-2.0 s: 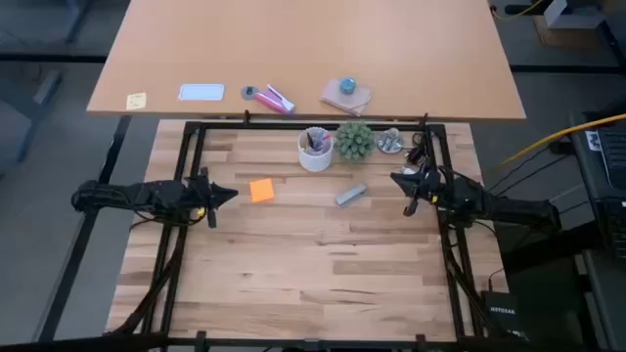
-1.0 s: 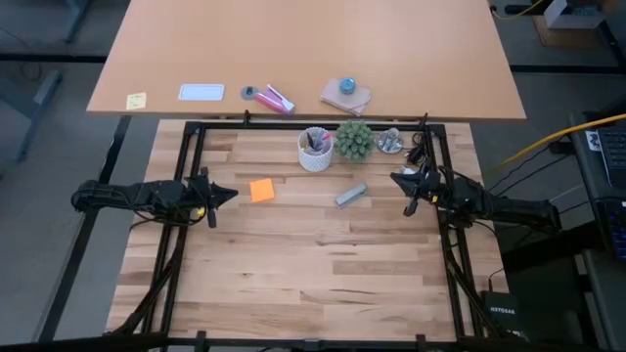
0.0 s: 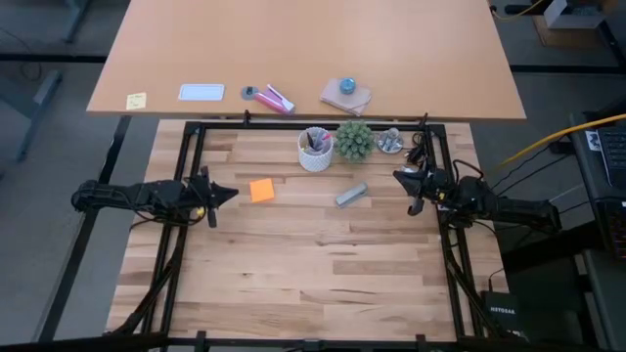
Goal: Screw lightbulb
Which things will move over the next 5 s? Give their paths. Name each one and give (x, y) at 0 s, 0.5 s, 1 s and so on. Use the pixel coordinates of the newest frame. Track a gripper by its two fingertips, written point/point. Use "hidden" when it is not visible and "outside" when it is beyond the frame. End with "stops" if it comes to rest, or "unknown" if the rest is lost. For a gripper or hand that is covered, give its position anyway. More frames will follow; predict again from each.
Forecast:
chrome lamp base with black cord: (389, 141) (389, 141) (389, 141) (389, 141) (389, 141) (389, 141) (389, 141) (389, 141) (392, 140) (398, 130) (404, 104)
robot's right gripper: (394, 173)/(394, 173) (396, 169)/(399, 162) (396, 152)/(404, 144) (396, 127)/(405, 118) (392, 128)/(398, 120) (391, 139)/(396, 131) (386, 139)/(392, 131) (390, 143)/(396, 136) (393, 138)/(393, 137) (399, 129)/(399, 129) (405, 100)/(405, 100)

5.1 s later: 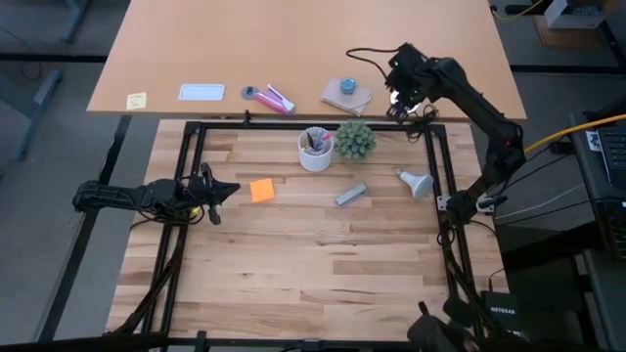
chrome lamp base with black cord: (405, 101) (365, 137) (338, 186) (333, 208) (332, 213) (331, 213) (330, 213) (324, 219) stops
gray stapler: (351, 195) (351, 195) (351, 195) hidden hidden hidden (367, 172) (367, 172) hidden hidden (367, 172)
robot's right gripper: (406, 99)/(406, 99) (372, 134)/(372, 134) (346, 184)/(346, 184) (340, 209)/(340, 209) (339, 209)/(339, 209) (342, 188)/(342, 188) (336, 211)/(336, 211) (331, 211)/(330, 206) (346, 191)/(346, 186) (371, 180)/(373, 175) (389, 142)/(393, 138)

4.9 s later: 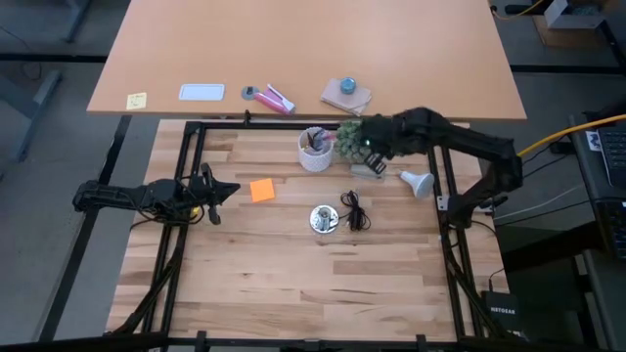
white lightbulb: (418, 183) (418, 183) (418, 183) (418, 188) (409, 204) (394, 203) (380, 194) (369, 184) (367, 185) (365, 189) (362, 193)
robot's right gripper: (387, 143)/(390, 139) (412, 148)/(416, 145) (433, 166)/(437, 163) (424, 183)/(428, 181) (417, 211)/(421, 211) (404, 216)/(408, 216) (392, 201)/(395, 201) (387, 168)/(389, 166) (382, 182)/(382, 179) (382, 191)/(382, 187) (385, 210)/(384, 206)

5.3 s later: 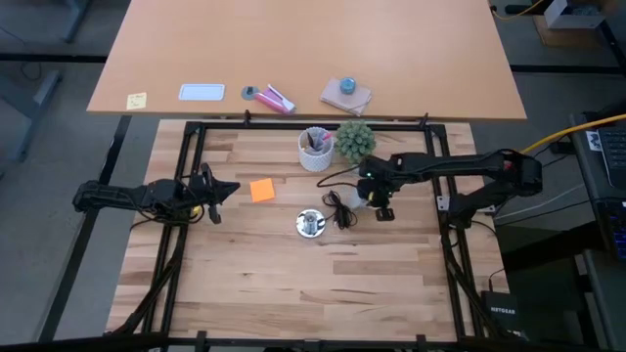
robot's right gripper: (367, 206)/(366, 202) (365, 207)/(366, 203) (355, 203)/(355, 199) (348, 199)/(348, 195) (362, 197)/(364, 193) (363, 194)/(365, 191) (363, 196)/(365, 192) (368, 198)/(370, 194) stops

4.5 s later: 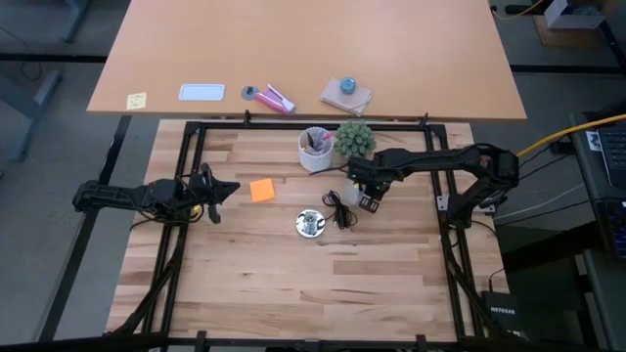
white lightbulb: (355, 192) (355, 193) (355, 193) (355, 193) (355, 193) (355, 193) (355, 192) (354, 189) (353, 185) (349, 183) (346, 183)
robot's right gripper: (373, 193)/(375, 189) (371, 195)/(373, 191) (367, 202)/(372, 193) (365, 209)/(371, 189) (361, 208)/(363, 187) (360, 211)/(360, 190) (360, 210)/(360, 189) (359, 208)/(360, 187) (352, 195)/(356, 178) (352, 191)/(355, 182) (348, 195)/(351, 185)

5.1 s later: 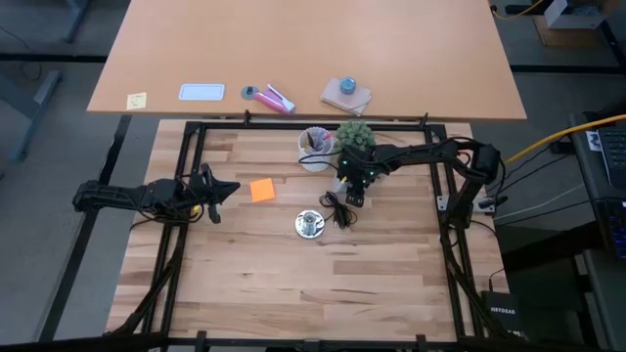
white lightbulb: (345, 183) (343, 182) (343, 182) (338, 171) (326, 168) (324, 183) (318, 194) (312, 205) (308, 213) stops
robot's right gripper: (348, 194)/(351, 184) (347, 193)/(349, 185) (348, 192)/(349, 184) (345, 182)/(347, 174) (327, 183)/(326, 174) (328, 194)/(324, 185) (323, 210)/(320, 199) (308, 219)/(305, 209) (304, 223)/(301, 213) stops

